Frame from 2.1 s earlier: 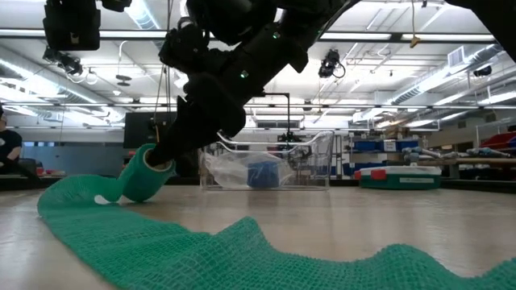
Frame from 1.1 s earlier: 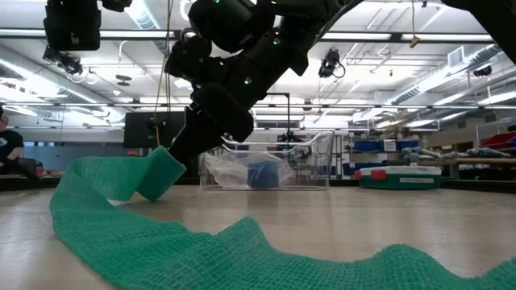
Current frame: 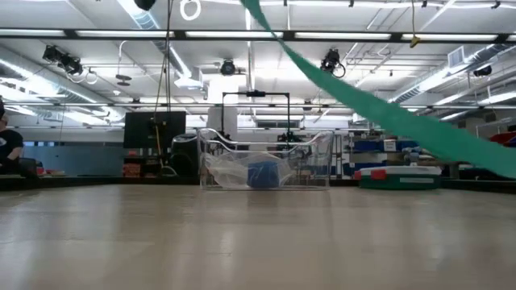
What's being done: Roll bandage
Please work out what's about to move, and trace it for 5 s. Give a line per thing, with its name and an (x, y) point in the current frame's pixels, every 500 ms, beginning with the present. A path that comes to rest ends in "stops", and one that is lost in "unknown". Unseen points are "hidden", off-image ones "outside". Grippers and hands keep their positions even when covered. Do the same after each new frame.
green bandage: (375, 111) (339, 121) (336, 141) (336, 147) (334, 140) (328, 127) (313, 121) (322, 113) (311, 100) (300, 87) (281, 72)

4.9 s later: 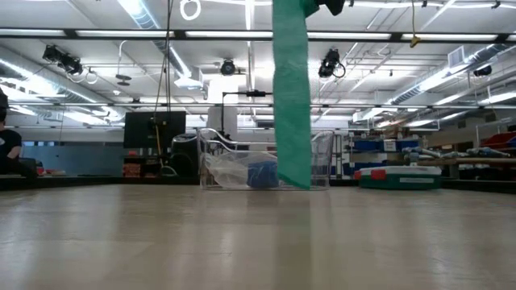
green bandage: (292, 77) (262, 54) (240, 39) (266, 41) (281, 45) (269, 47) (260, 49) (260, 51) (261, 52) (241, 48) (257, 58)

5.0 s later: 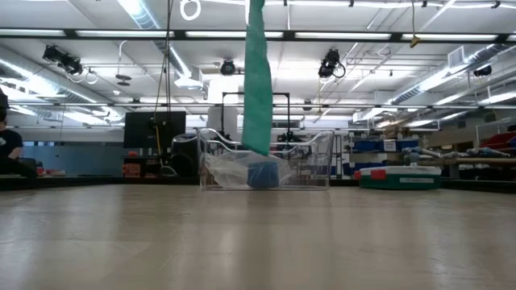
green bandage: (257, 58) (250, 67) (244, 65) (239, 60) (244, 60) (248, 60) (244, 56) (260, 58) (273, 43) (286, 27) (279, 15)

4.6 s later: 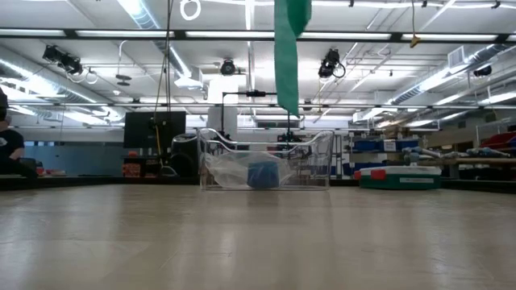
green bandage: (289, 24) (277, 13) (274, 7) (283, 9) (284, 15) (268, 8) (281, 7) (303, 8) hidden hidden hidden

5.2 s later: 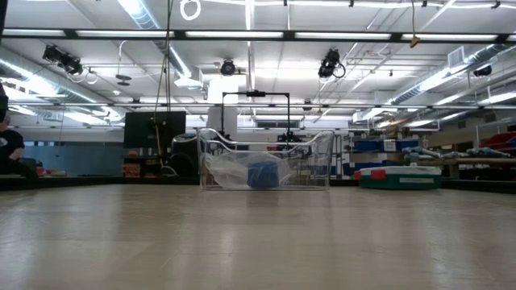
green bandage: hidden hidden (316, 13) (370, 69) (347, 117) (362, 100) (358, 99) (352, 100) (349, 107) (339, 105) (346, 100)

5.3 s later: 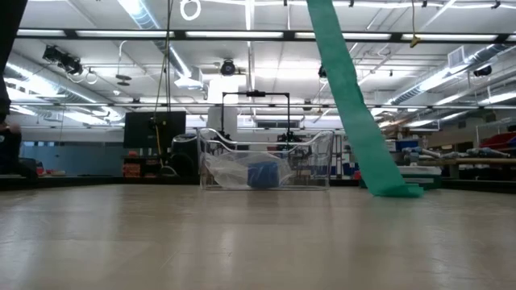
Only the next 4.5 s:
green bandage: (350, 97) (328, 97) (323, 97) (289, 85) (297, 89) (295, 97) (275, 101) (303, 105) (298, 107) (295, 109)

